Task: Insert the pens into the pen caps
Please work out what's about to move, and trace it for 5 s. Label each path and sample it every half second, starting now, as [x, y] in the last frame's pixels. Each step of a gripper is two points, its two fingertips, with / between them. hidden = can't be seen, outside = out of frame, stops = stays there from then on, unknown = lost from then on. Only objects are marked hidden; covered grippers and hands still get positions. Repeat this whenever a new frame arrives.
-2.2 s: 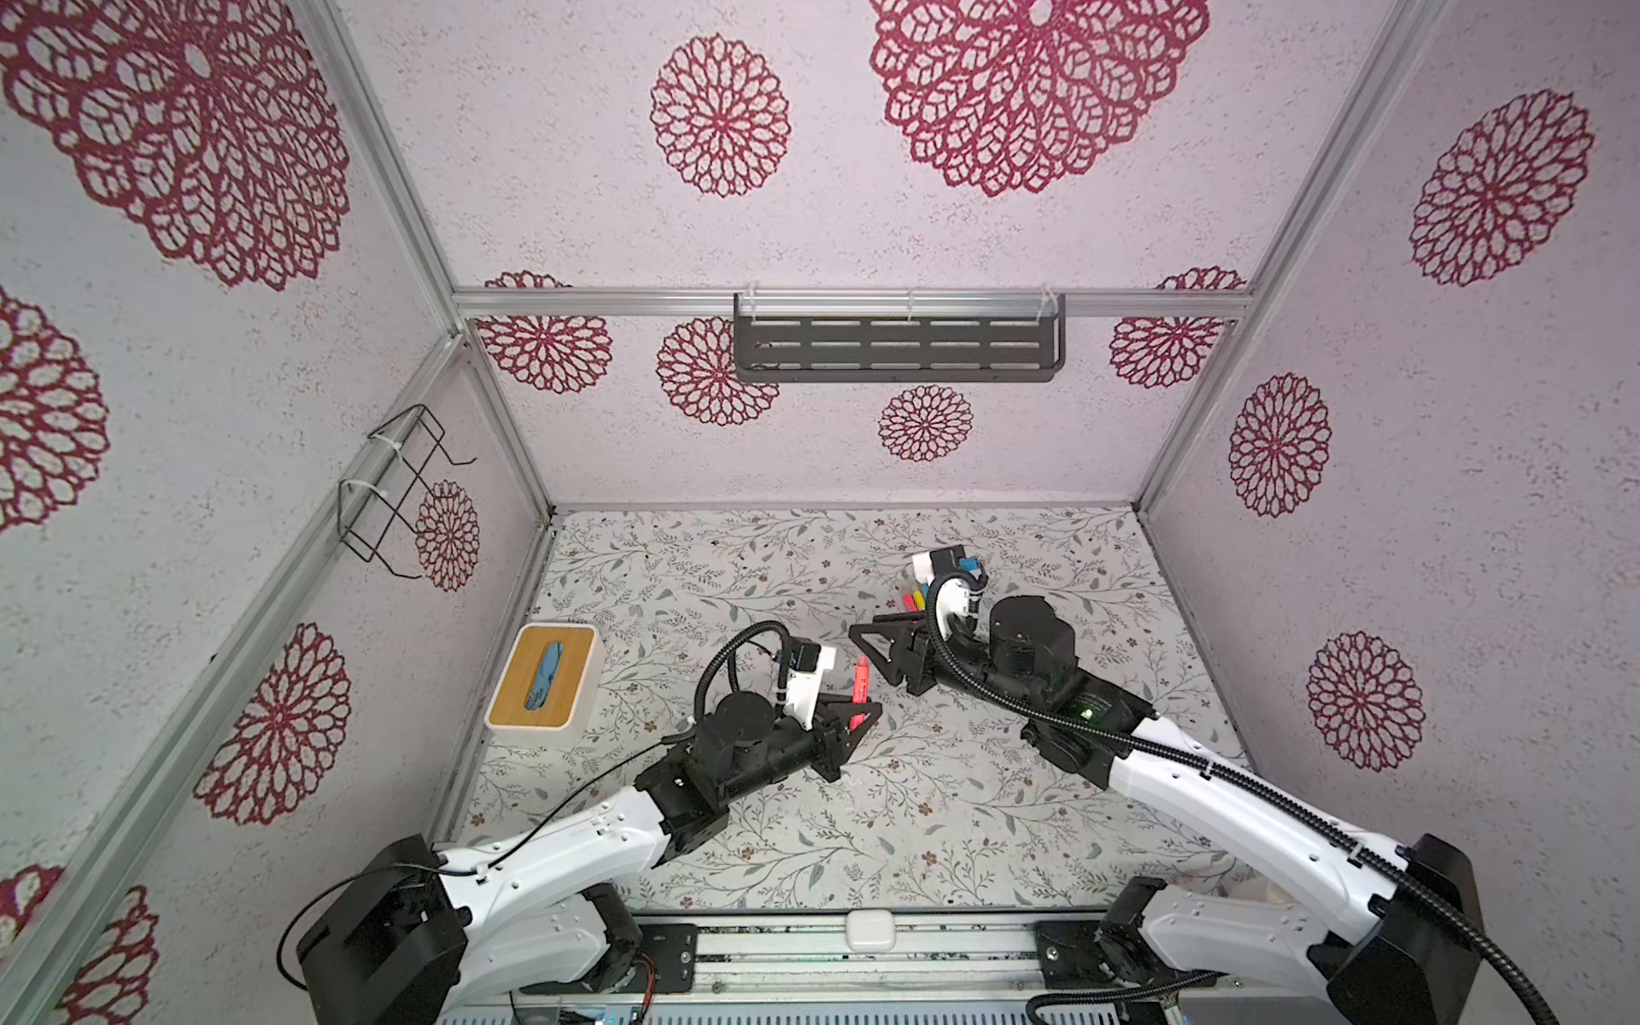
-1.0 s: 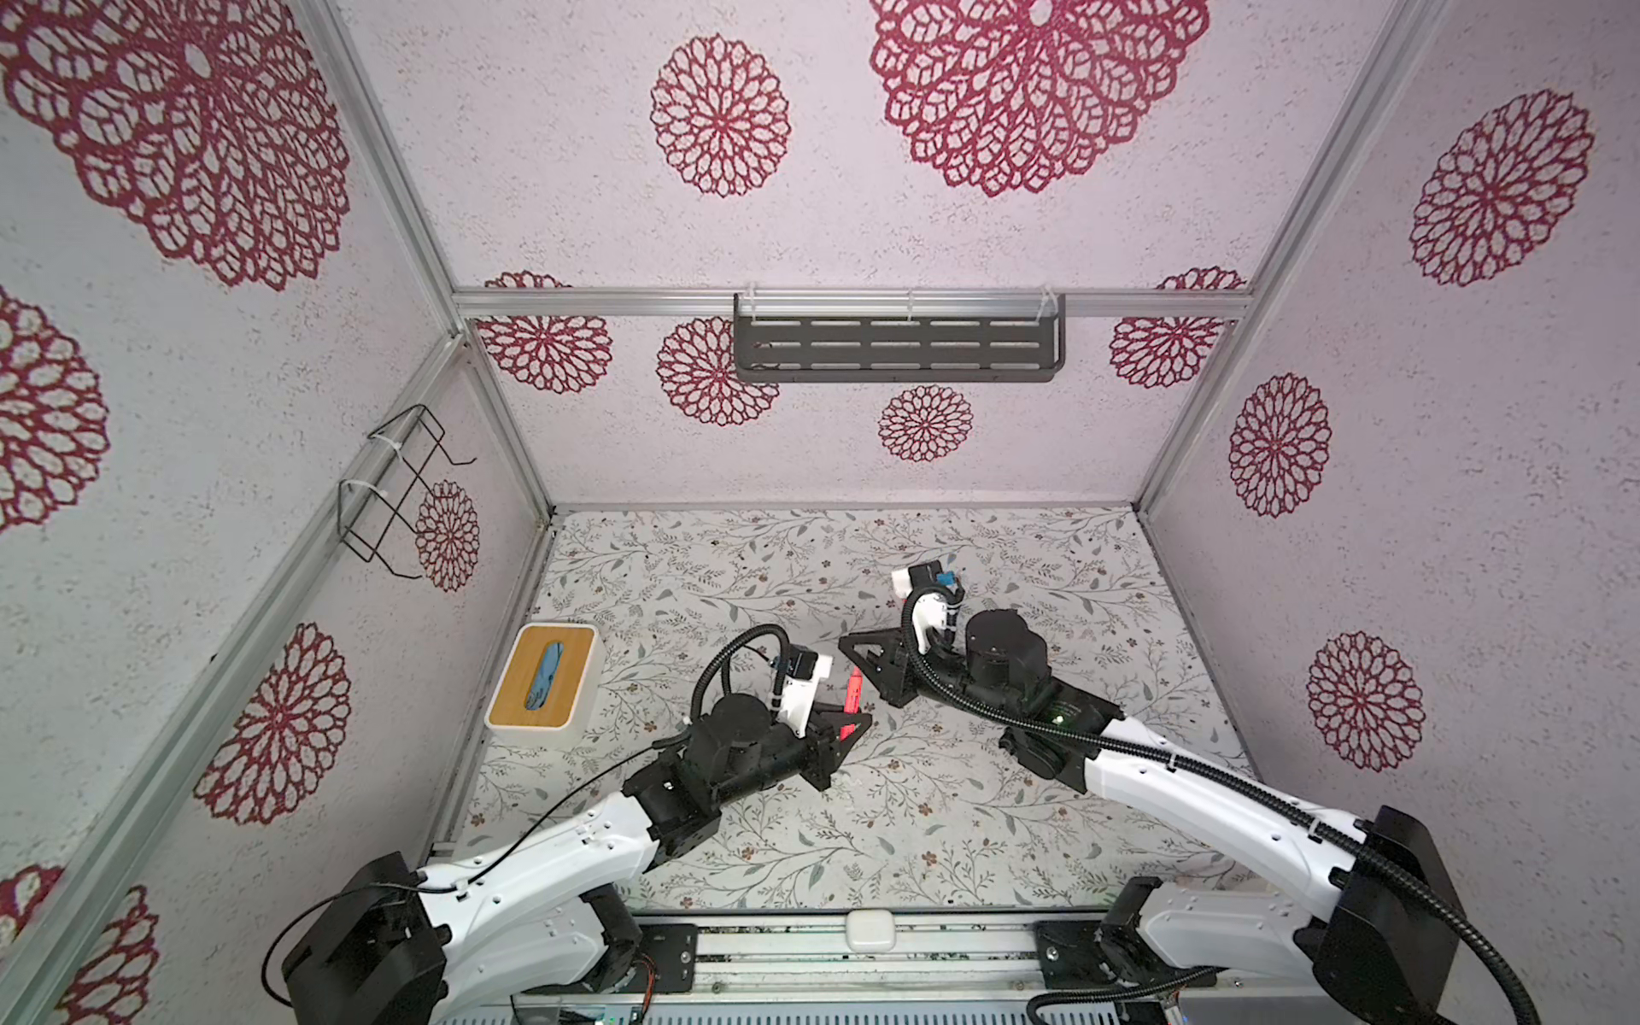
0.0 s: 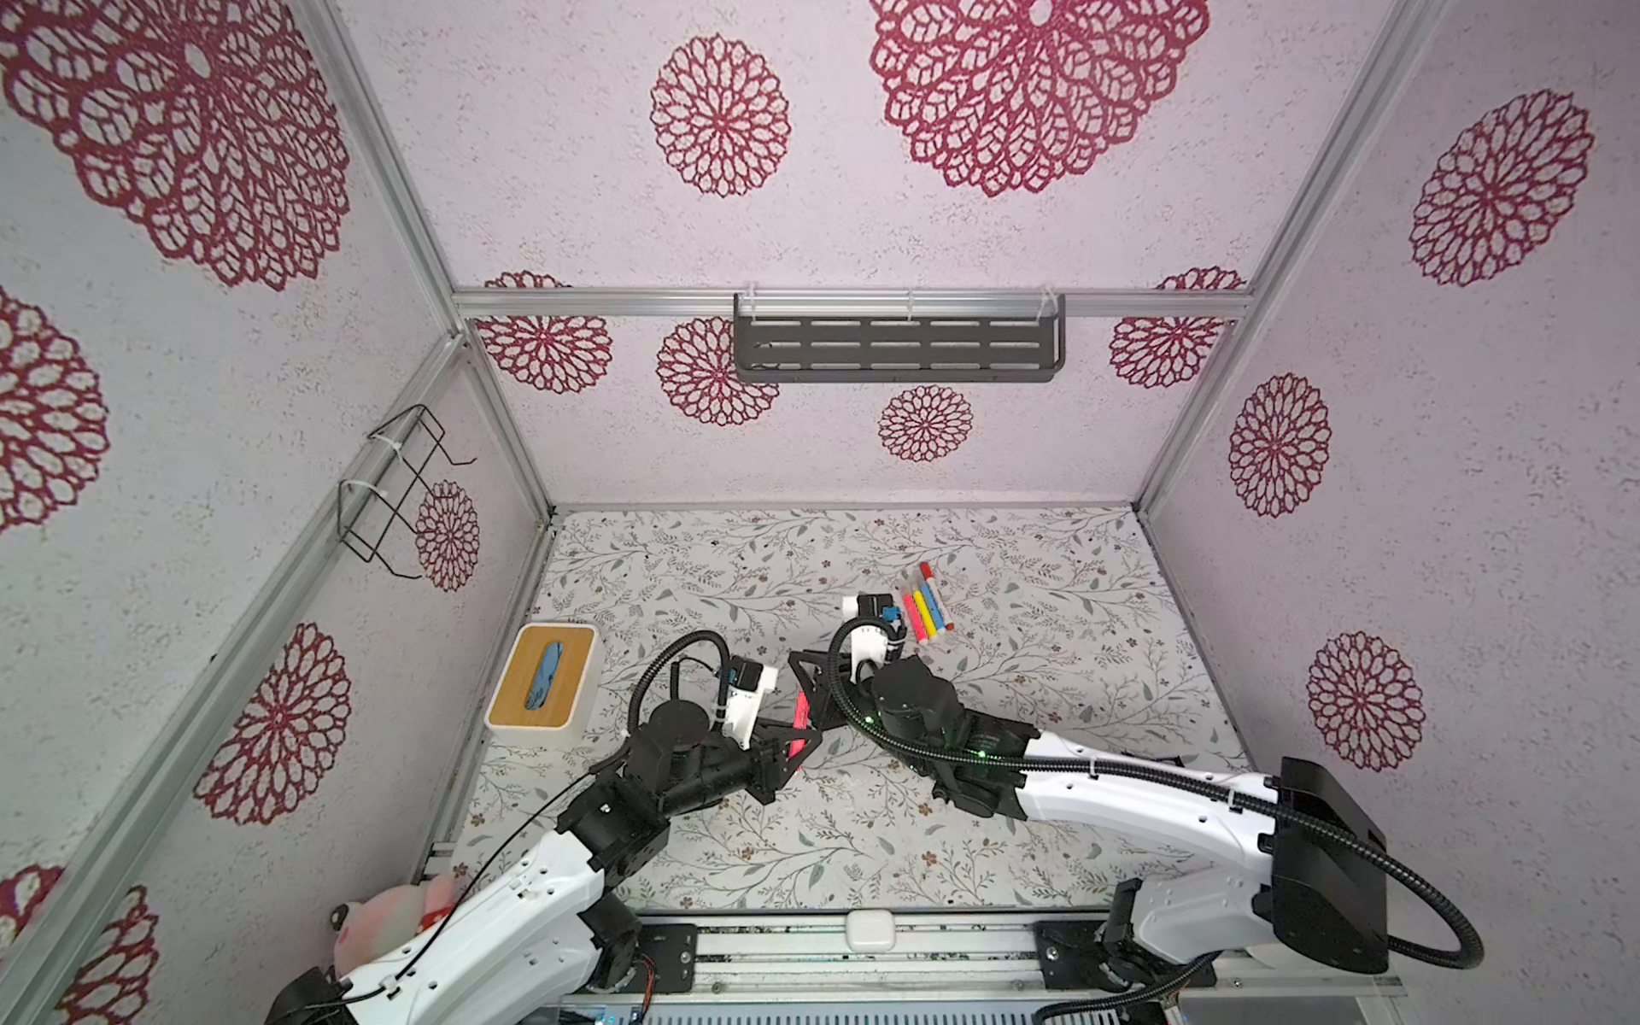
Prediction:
pink capped pen: [799, 720] [799, 711] [787, 681] [802, 679] [811, 678] [826, 667] [866, 632] [852, 640] [887, 633] [910, 625] [910, 625]
robot's left gripper: [810, 727]/[817, 731] [810, 703]/[817, 707] [796, 692]/[804, 695] [818, 690]/[826, 694] [826, 692]/[834, 696] [818, 684]/[846, 697] [761, 683]/[799, 688] [726, 689]/[768, 691] [722, 692]/[763, 694] stops
robot's right gripper: [790, 666]/[798, 665] [794, 691]/[827, 679] [847, 656]/[881, 640] [824, 689]/[857, 672] [808, 679]/[839, 665] [810, 667]/[814, 665] [859, 611]/[866, 610] [844, 626]/[851, 624] [881, 623]/[898, 616] [870, 622]/[891, 610] [863, 639]/[887, 630]

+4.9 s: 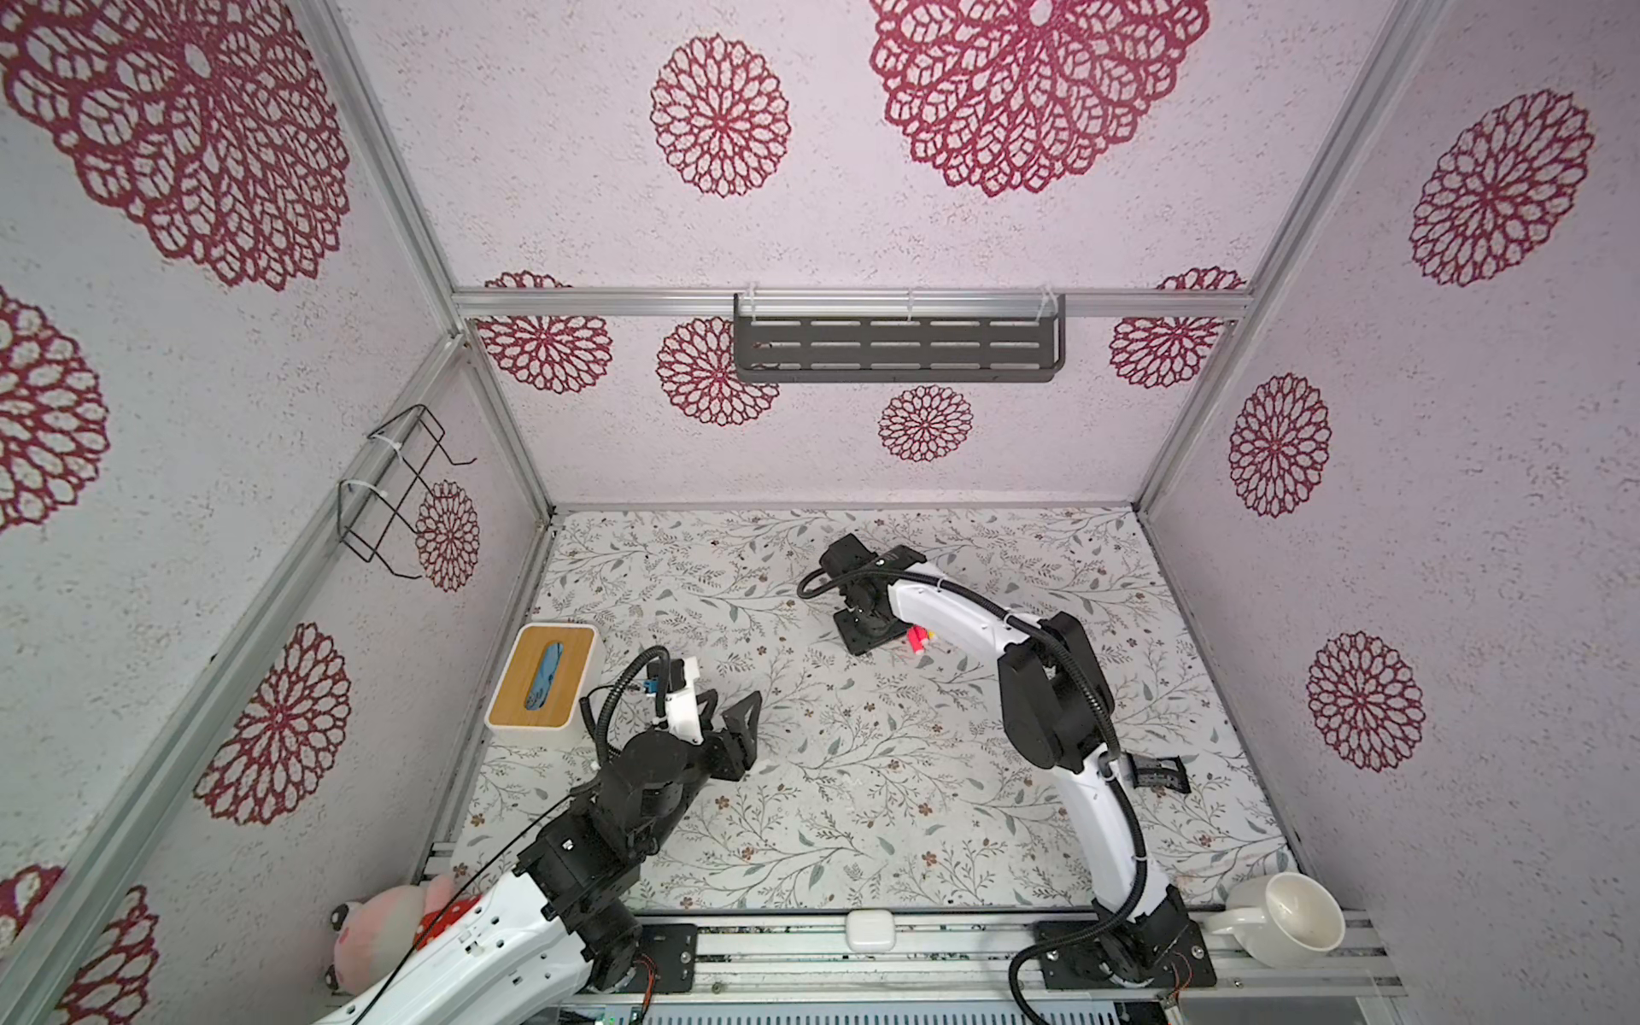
robot's left gripper: [718, 695]/[760, 697] [706, 701]/[748, 703] [701, 707]/[743, 708] [695, 706]/[737, 706] [630, 681]/[692, 672] [586, 673]/[663, 655] [551, 706]/[624, 680] [541, 720]/[611, 689] [522, 735]/[591, 695] [510, 734]/[577, 689] [502, 727]/[568, 682]
robot's right gripper: [859, 640]/[882, 630] [868, 639]/[892, 632] [875, 625]/[900, 619] [876, 623]/[901, 617] [919, 550]/[963, 545] [1030, 658]/[1106, 662] [1069, 700]/[1147, 716] [1075, 710]/[1151, 728] [1101, 691]/[1177, 719] [1145, 665]/[1217, 707] [1150, 661]/[1218, 704]

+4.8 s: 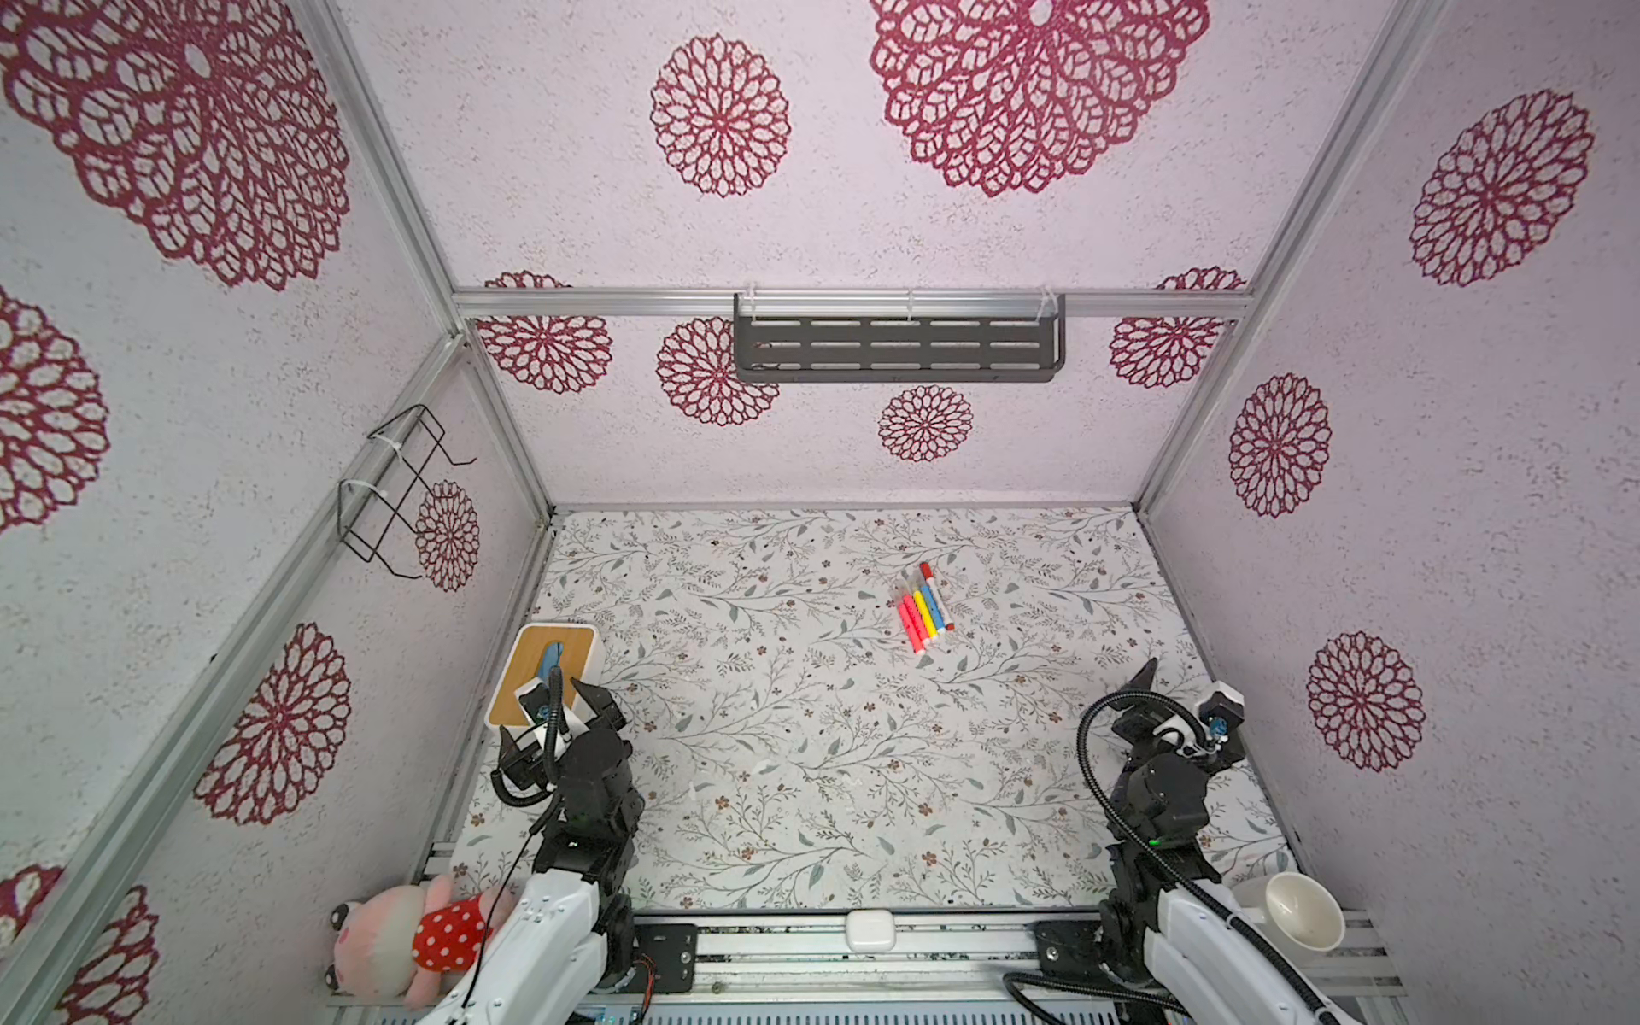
robot's left gripper: [505, 729]/[572, 685] [495, 728]/[559, 679] [496, 726]/[559, 679] [516, 708]/[578, 666] [584, 648]/[650, 632] [571, 647]/[638, 633] [547, 634]/[611, 614] stops
robot's right gripper: [1150, 663]/[1220, 707] [1153, 659]/[1218, 703] [1159, 655]/[1221, 701] [1145, 664]/[1206, 707] [1070, 662]/[1138, 678] [1065, 644]/[1133, 656] stops

